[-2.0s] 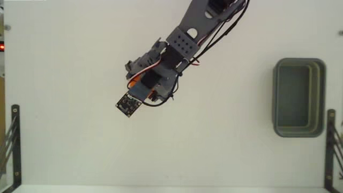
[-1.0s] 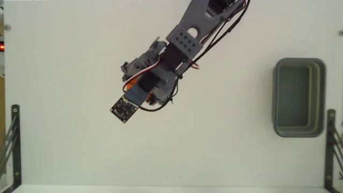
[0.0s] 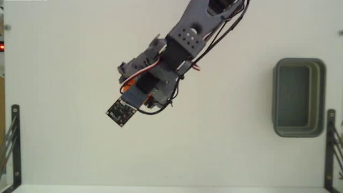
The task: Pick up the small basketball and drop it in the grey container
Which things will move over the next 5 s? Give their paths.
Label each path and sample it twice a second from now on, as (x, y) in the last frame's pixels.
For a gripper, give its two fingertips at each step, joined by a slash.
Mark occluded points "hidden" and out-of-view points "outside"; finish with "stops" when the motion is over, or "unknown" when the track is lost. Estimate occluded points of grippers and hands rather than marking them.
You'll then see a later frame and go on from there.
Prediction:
small orange basketball: (138, 90) (153, 101) (173, 112) (213, 121) (252, 125) (290, 117) (310, 109) (310, 108) (306, 105) (301, 101) (298, 95)
gripper: (140, 94)/(162, 72) (145, 100)/(166, 76) (173, 116)/(187, 88) (214, 128)/(218, 96) (259, 128)/(251, 96) (297, 117)/(280, 87) (316, 107)/(294, 79) (317, 106)/(295, 79) (317, 106)/(290, 73) (318, 105)/(285, 64) (318, 105)/(285, 64)

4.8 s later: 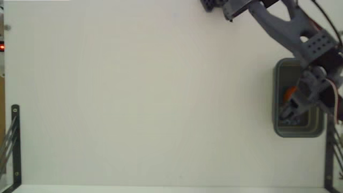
small orange basketball: (297, 99) (298, 90) (300, 85) stops
gripper: (318, 105)/(285, 64) (318, 105)/(285, 64) (318, 105)/(285, 64) (318, 105)/(285, 64) (318, 105)/(285, 64) (318, 105)/(285, 64) (312, 106)/(281, 64) (295, 105)/(269, 61) (271, 101)/(253, 55) (249, 92)/(241, 45) (235, 84)/(233, 39)

